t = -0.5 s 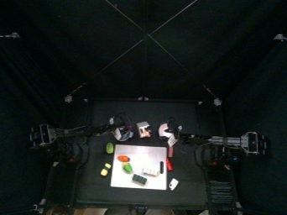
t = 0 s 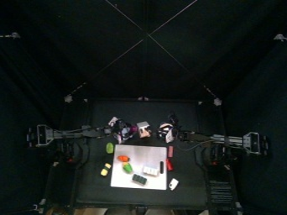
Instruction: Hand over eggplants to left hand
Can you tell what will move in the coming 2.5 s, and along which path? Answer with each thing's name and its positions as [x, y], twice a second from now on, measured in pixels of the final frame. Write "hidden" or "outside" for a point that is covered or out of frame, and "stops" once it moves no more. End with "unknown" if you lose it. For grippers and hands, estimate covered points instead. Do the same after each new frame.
purple toy eggplant: [133, 129] [141, 129] [148, 130] [152, 131] stops
robot's left gripper: [133, 131] [139, 129] [147, 134] [152, 133] stops

